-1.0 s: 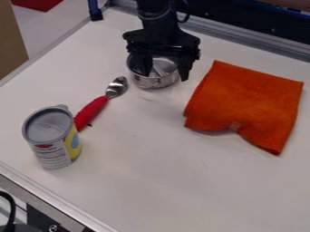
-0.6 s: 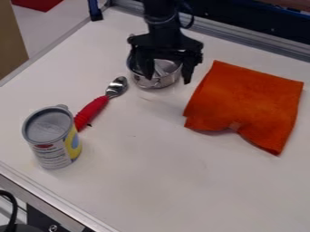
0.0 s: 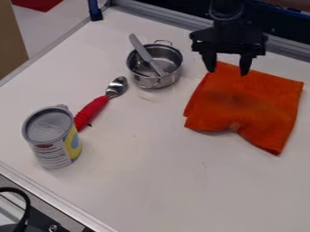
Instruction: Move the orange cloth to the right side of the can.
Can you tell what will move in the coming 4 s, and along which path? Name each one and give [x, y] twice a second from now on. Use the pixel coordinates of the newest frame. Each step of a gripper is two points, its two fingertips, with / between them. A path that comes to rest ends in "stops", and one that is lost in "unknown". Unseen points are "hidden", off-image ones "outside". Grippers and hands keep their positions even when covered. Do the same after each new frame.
orange cloth: [246, 104] [246, 104] [239, 109] [219, 122] [190, 144] [166, 168] [155, 180] stops
black robot gripper: [212, 72]/[244, 75] [250, 96]/[261, 98] [243, 110]/[248, 111] [223, 123]/[228, 124] [195, 145]/[200, 146] [172, 167]/[177, 168] [161, 172]/[171, 173] [158, 157]/[183, 159] [148, 141]/[190, 144]

